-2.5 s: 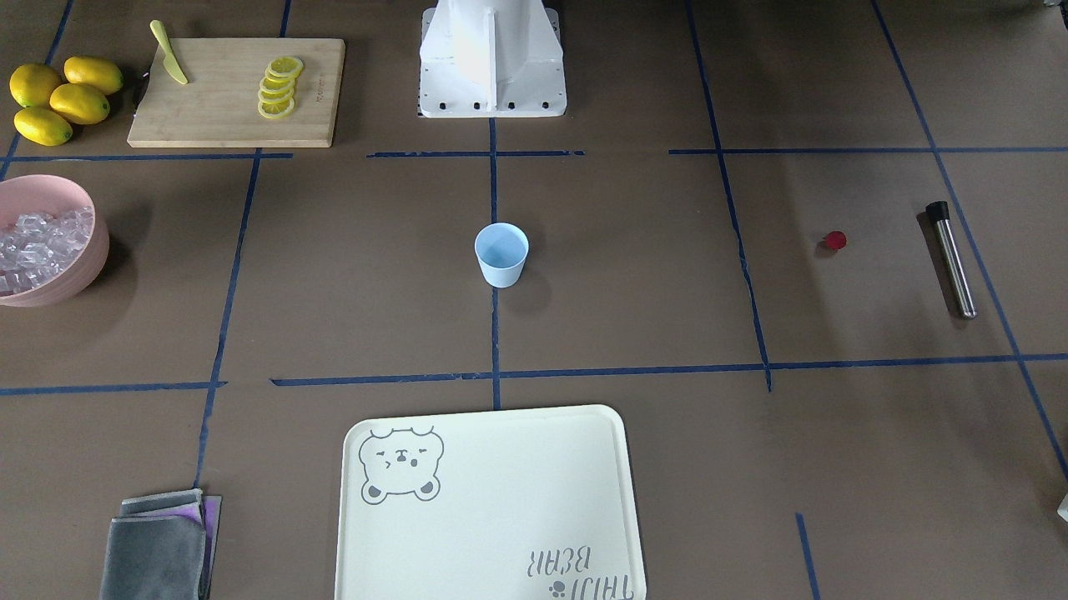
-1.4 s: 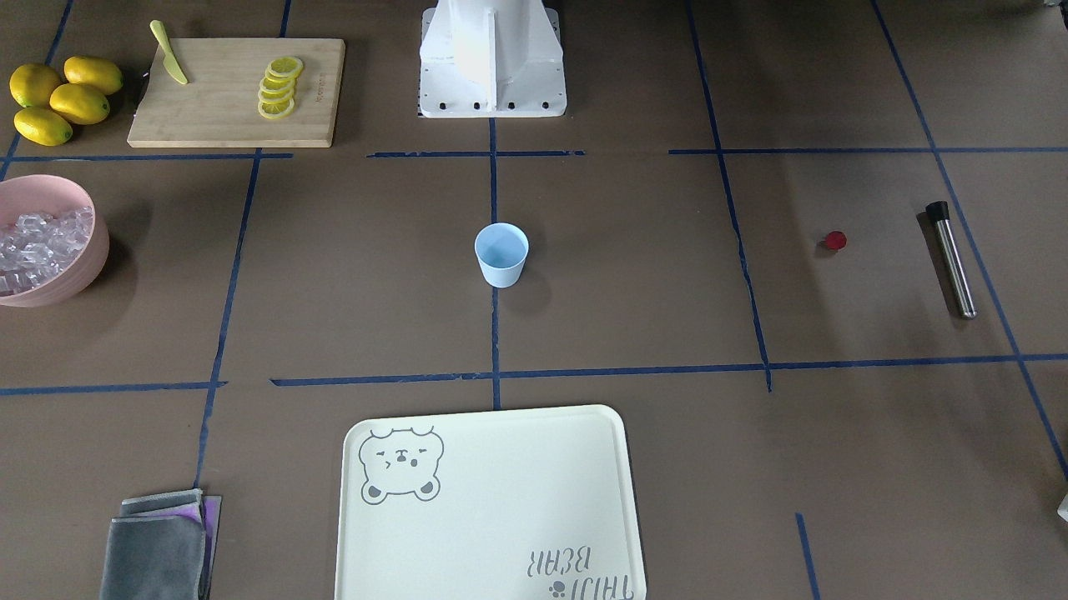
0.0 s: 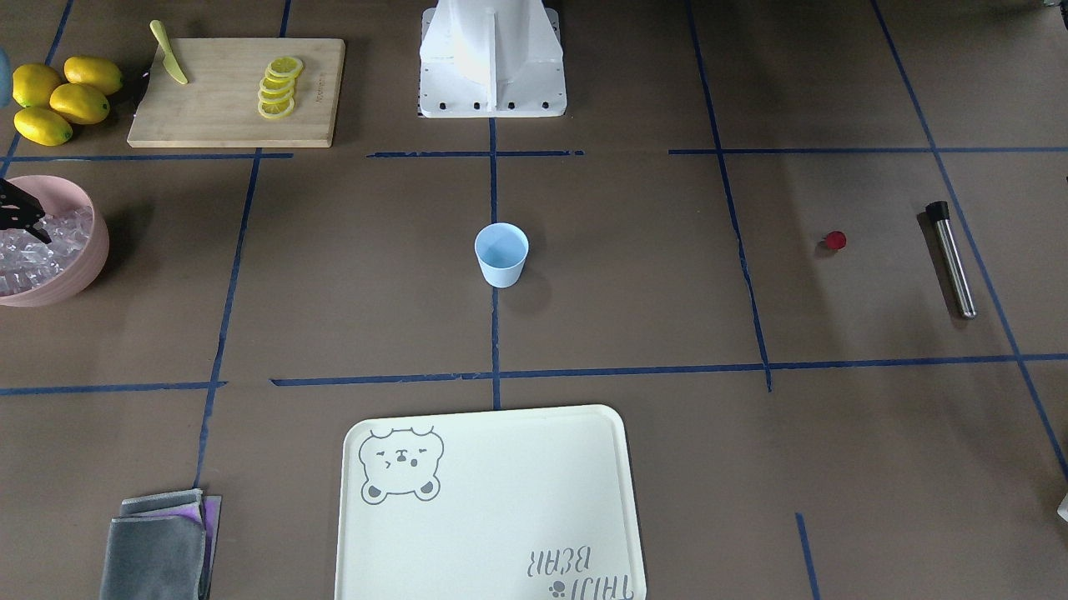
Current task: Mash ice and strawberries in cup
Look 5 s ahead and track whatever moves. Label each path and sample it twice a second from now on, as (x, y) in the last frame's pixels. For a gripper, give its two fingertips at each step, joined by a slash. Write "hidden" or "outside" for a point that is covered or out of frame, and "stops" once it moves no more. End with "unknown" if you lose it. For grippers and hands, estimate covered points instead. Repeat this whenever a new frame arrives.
clear ice cube: (37, 255) (37, 255) (37, 255) (37, 255) (54, 259) (73, 264) (111, 267) (280, 252) (449, 237) (485, 244) (499, 252)
robot's right gripper: (47, 239)/outside (61, 237)/(1, 268) (61, 236)/(7, 263) (54, 244)/(29, 258) (54, 243)/(32, 255) (33, 252)/(8, 263) (130, 261)/(105, 270) (314, 244)/(290, 250) (468, 234)/(445, 235) (513, 221)/(492, 222) (525, 219)/(483, 221)

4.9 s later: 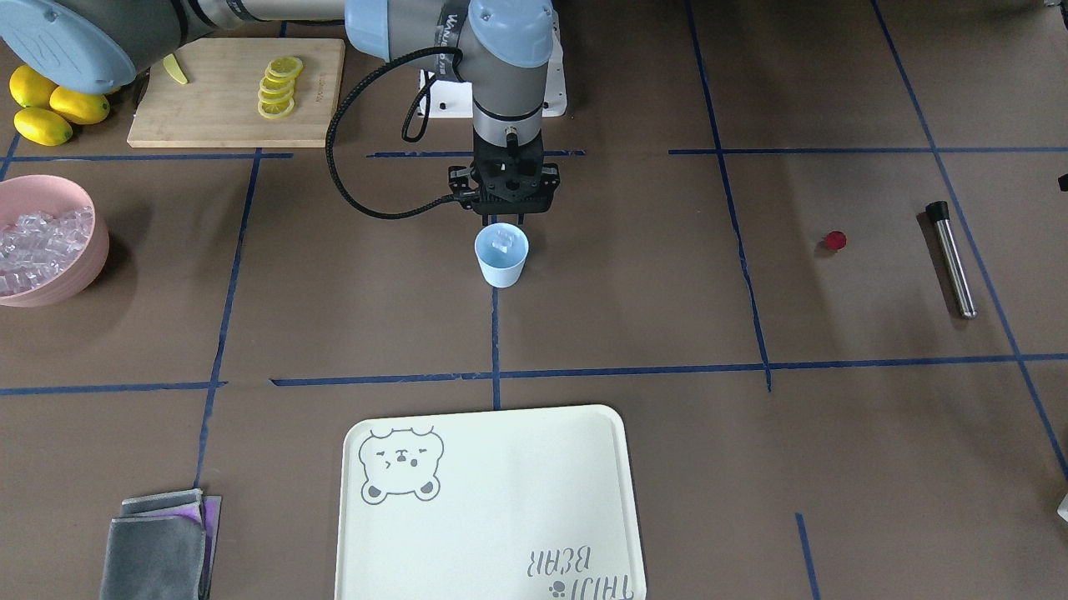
robot's right gripper: (517, 221)/(490, 222) (532, 224)/(469, 228) (432, 257)/(364, 269) (257, 258)/(183, 281) (122, 238)/(50, 266) (56, 198)/outside (48, 197)/outside (47, 210)/outside (58, 213)/(1, 213) (66, 215)/(14, 218) (64, 216)/(18, 221)

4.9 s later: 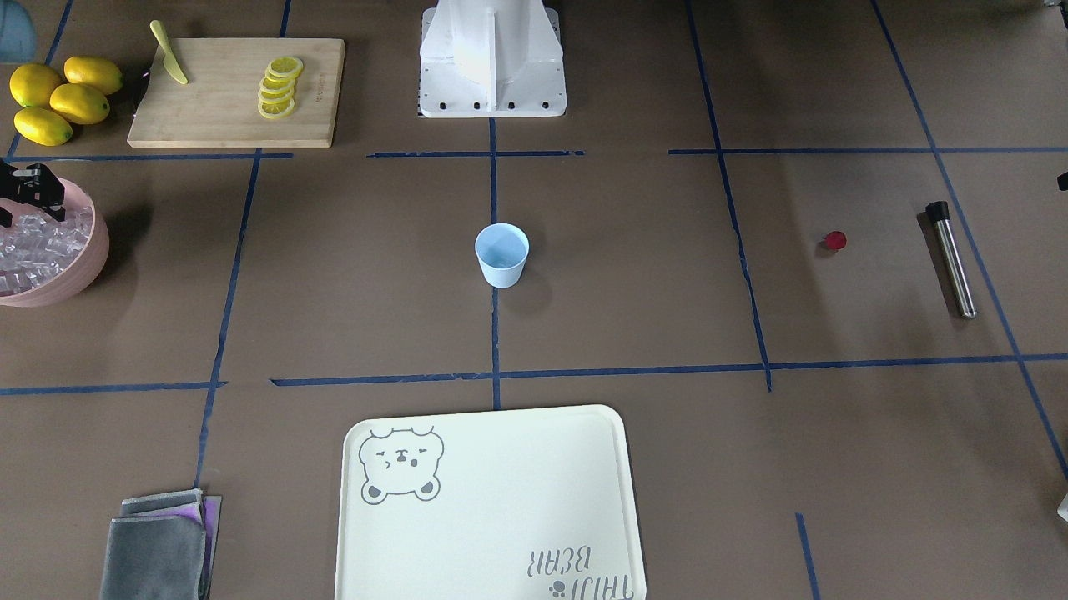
clear ice cube: (25, 227) (17, 227) (30, 235) (86, 261) (260, 244) (394, 232) (476, 230) (497, 243) (499, 265) stops
robot's right gripper: (65, 216)/(16, 221) (45, 219)/(24, 221) (24, 223)/(4, 226) (91, 254)/(70, 259) (273, 238)/(253, 243) (428, 227)/(409, 230) (492, 227)/(474, 228) (505, 235)/(488, 236) (515, 231)/(482, 233) (512, 243)/(449, 247) (413, 288)/(344, 288)

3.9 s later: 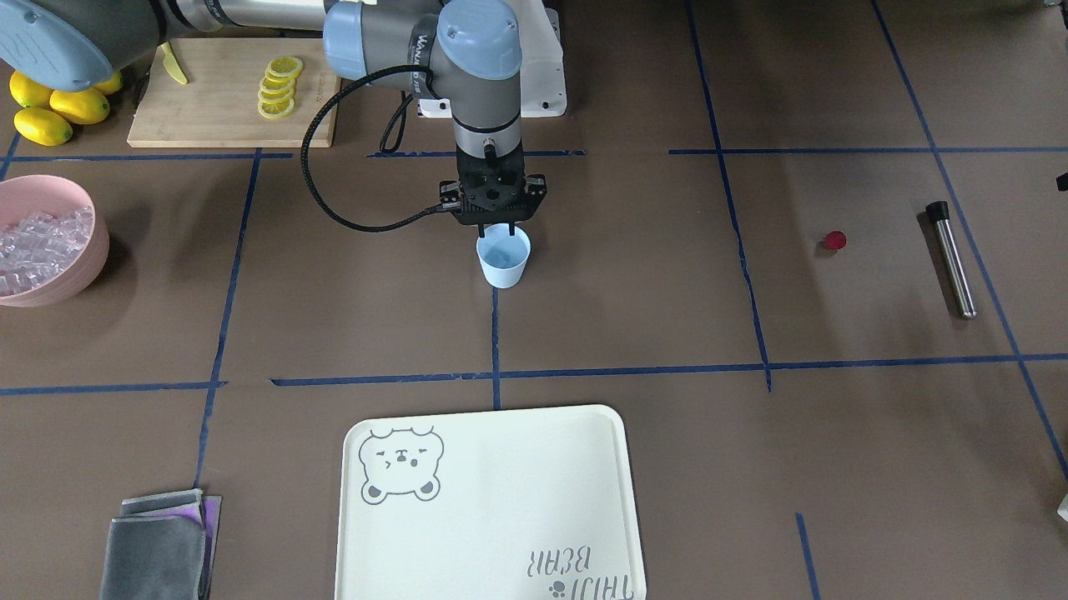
robot's right gripper: (512, 232)/(485, 234) (517, 238)/(455, 242) (441, 279)/(373, 280) (212, 293)/(137, 297) (16, 248)/outside outside (15, 225)/outside (28, 230)/outside (28, 238)/outside stops

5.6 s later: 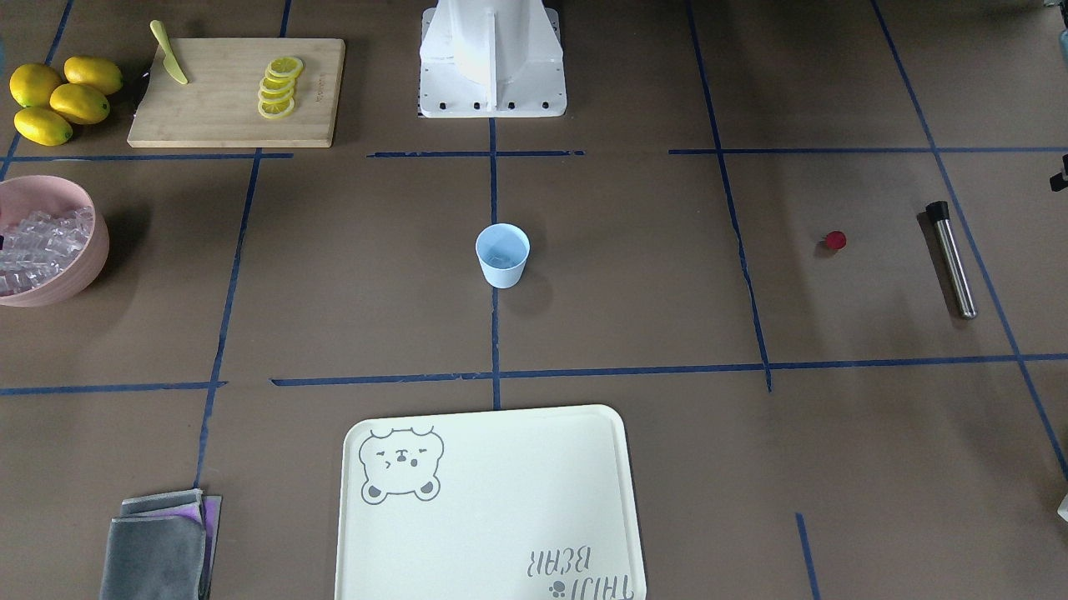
clear ice cube: (3, 253) (112, 255) (220, 257) (327, 256) (428, 242) (505, 237) (509, 258) stops
robot's left gripper: outside/(1057, 185) outside/(1057, 185) outside/(1057, 185) outside/(1056, 185) outside/(1056, 185) outside/(1056, 185) outside/(1055, 185) outside/(1050, 188) outside/(1048, 194) outside/(1050, 208) outside/(1036, 225)
robot's right gripper: (3, 245)/outside (55, 267)/(38, 271) (203, 273)/(186, 277) (389, 247)/(373, 249) (495, 233)/(480, 234) (515, 233)/(500, 234) (531, 231)/(476, 233) (476, 267)/(407, 269) (271, 292)/(193, 306) (36, 291)/outside outside

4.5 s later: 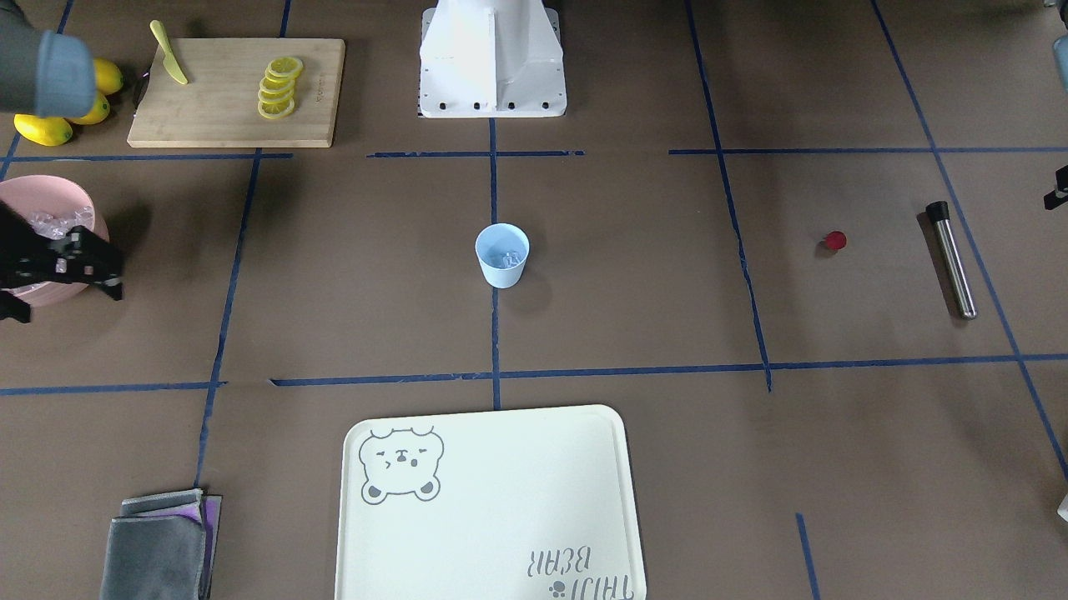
robot's left gripper: outside/(1051, 207) outside/(1037, 225) outside/(1028, 231) outside/(1008, 232) (1060, 251)/(999, 236) (1026, 260)/(968, 249) (1005, 270)/(948, 260) (936, 252)/(880, 244) (894, 240)/(840, 233) (870, 235)/(820, 230) (854, 237)/(826, 234)
robot's right gripper: (45, 292)/outside outside outside outside stops

